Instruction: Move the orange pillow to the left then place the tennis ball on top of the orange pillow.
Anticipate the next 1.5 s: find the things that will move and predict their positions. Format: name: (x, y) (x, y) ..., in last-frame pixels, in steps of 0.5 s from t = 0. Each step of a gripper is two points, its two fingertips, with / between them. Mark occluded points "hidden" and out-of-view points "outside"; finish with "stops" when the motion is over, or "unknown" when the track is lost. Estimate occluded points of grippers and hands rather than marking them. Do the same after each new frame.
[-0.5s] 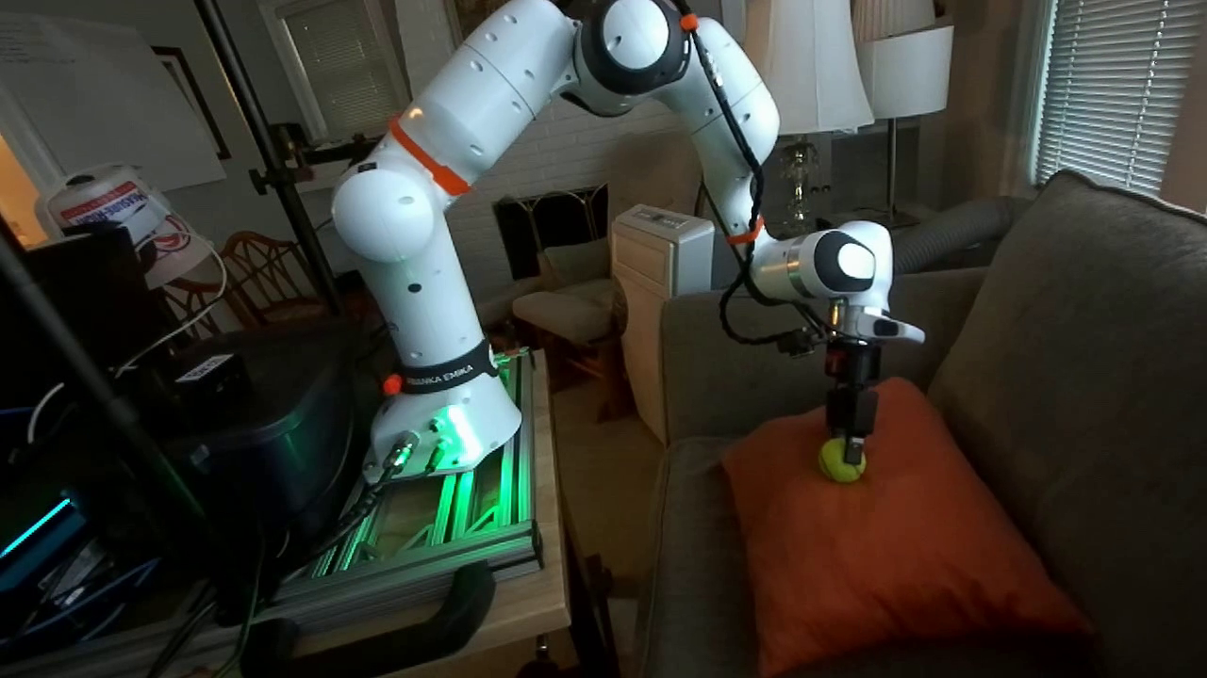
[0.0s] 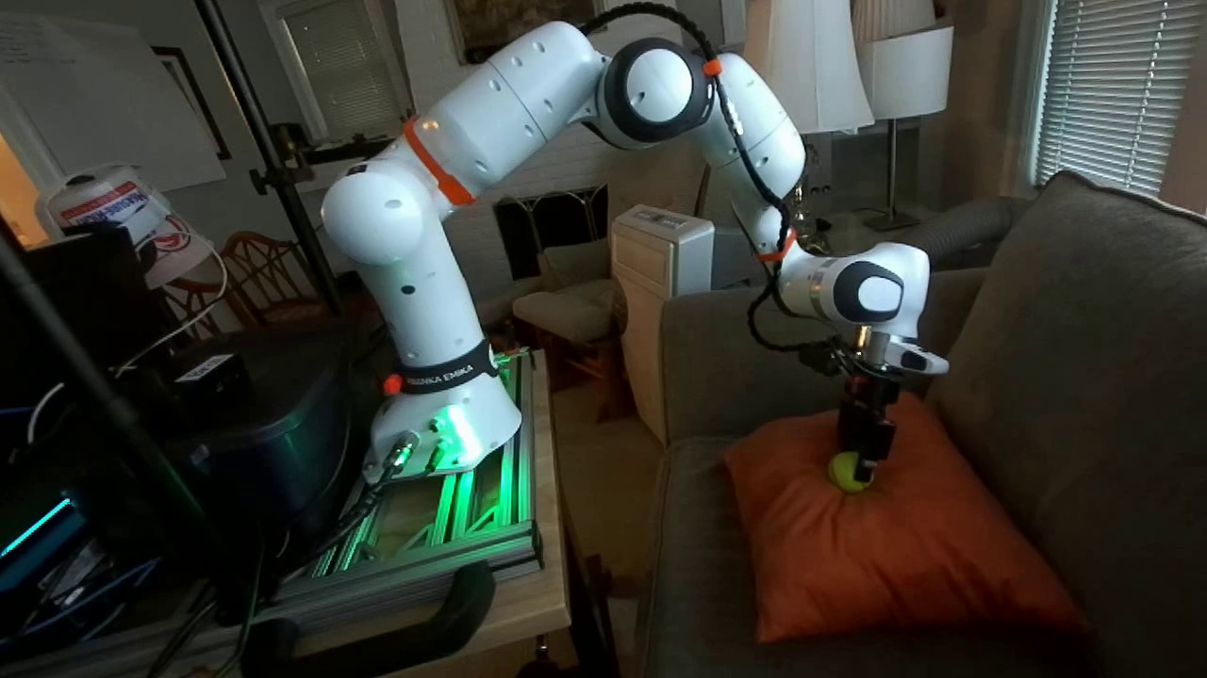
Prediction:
yellow tennis ball: (851, 471) (838, 466) (826, 444) (826, 442)
gripper: (862, 480)/(846, 467) (853, 485)/(837, 463) (835, 457)/(813, 426) (835, 431)/(811, 402)

